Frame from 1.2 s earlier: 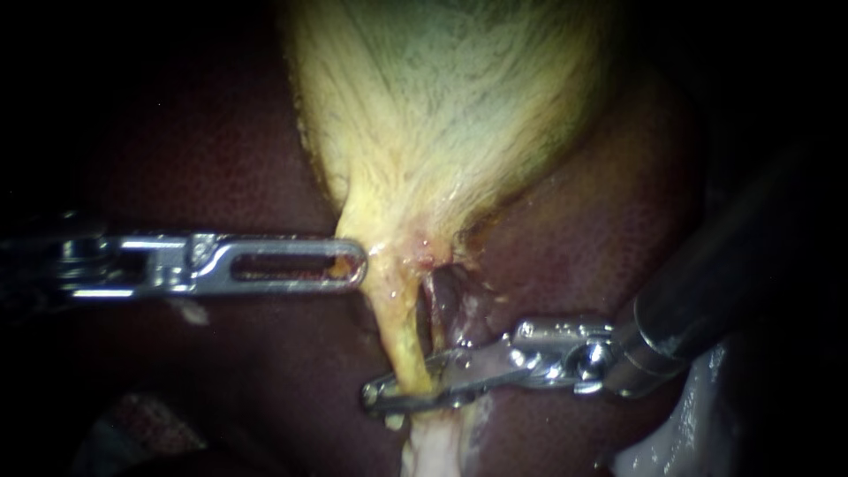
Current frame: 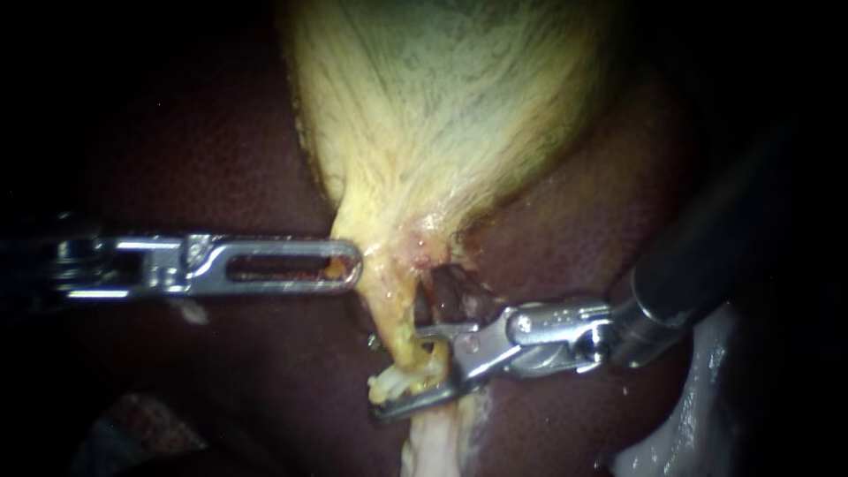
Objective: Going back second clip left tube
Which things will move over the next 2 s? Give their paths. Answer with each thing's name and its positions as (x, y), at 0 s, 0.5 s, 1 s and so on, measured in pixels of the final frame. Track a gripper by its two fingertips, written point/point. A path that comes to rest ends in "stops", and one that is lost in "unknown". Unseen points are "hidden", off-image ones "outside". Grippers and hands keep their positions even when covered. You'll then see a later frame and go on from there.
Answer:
left gripper: (362, 262)/(358, 268) (358, 264)/(354, 270) (368, 265)/(364, 271) (394, 263)/(390, 268) (408, 261)/(404, 266)
right gripper: (370, 341)/(375, 413) (448, 302)/(454, 384) (504, 271)/(510, 355) stops

